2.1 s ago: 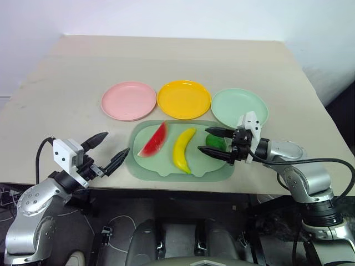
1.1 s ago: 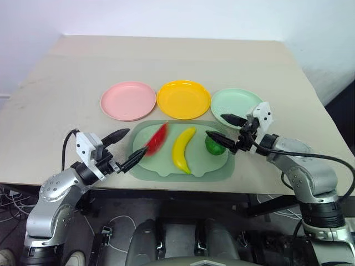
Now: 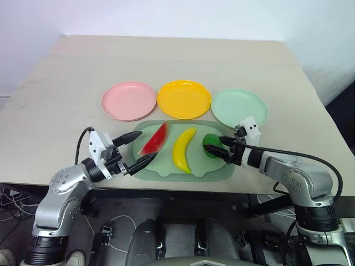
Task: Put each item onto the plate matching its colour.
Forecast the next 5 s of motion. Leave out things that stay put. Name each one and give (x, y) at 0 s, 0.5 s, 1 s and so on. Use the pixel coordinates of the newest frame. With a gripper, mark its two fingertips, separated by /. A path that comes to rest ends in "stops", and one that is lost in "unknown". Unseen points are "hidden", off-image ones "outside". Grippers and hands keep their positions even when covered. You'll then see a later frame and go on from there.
green lime: (212, 145) (222, 110) (237, 104) (243, 103) (245, 103) (245, 103) (245, 103) (245, 103) (245, 103) hidden (242, 102)
yellow banana: (181, 150) (181, 150) (181, 150) (181, 150) (181, 150) (180, 149) (178, 147) (178, 144) (185, 127) (201, 102) (196, 115)
yellow plate: (183, 99) (183, 99) (183, 99) (183, 99) (183, 99) (183, 99) (183, 99) (183, 99) (183, 92) (184, 79) (181, 86)
left gripper: (142, 132)/(158, 152) (141, 125)/(158, 144) (139, 124)/(157, 143) (134, 127)/(152, 145) (131, 128)/(149, 147) (130, 130)/(148, 148) (129, 130)/(147, 149) (129, 130)/(146, 148) (128, 127)/(146, 146) (127, 126)/(145, 144) (124, 127)/(143, 145)
right gripper: (219, 137)/(203, 146) (228, 103)/(213, 111) (238, 97)/(225, 103) (224, 111)/(210, 118) (200, 131)/(185, 139) (185, 140)/(169, 147) (181, 141)/(166, 149) (180, 144)/(170, 151) (188, 131)/(180, 136) (203, 106)/(195, 111) (200, 118)/(191, 124)

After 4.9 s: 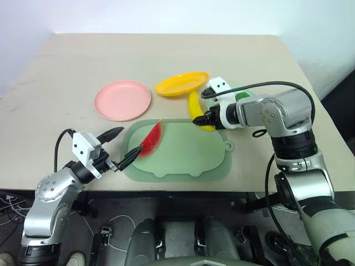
yellow banana: (198, 112) (188, 125) (185, 97) (180, 93) (179, 97) (180, 97) stops
red watermelon slice: (151, 141) (151, 141) (151, 141) (151, 141) (151, 141) (151, 141) (154, 140) (154, 141) (155, 142) (138, 107) (128, 88)
yellow plate: (182, 84) (180, 94) (180, 94) (180, 94) (180, 94) (181, 94) (185, 95) stops
left gripper: (124, 127)/(143, 146) (124, 123)/(143, 141) (124, 124)/(143, 142) (122, 126)/(142, 144) (122, 125)/(143, 141) (130, 112)/(152, 125) (141, 118)/(161, 126) (145, 135)/(165, 144) (150, 136)/(166, 142) (133, 105)/(146, 106) (122, 87)/(134, 85)
right gripper: (202, 115)/(192, 121) (194, 128)/(184, 136) (189, 100)/(180, 105) (183, 89)/(170, 95) (182, 88)/(164, 96) (188, 106)/(172, 120) (209, 114)/(195, 132) (211, 118)/(197, 140) (215, 116)/(200, 136) (207, 117)/(194, 138) (199, 118)/(187, 139)

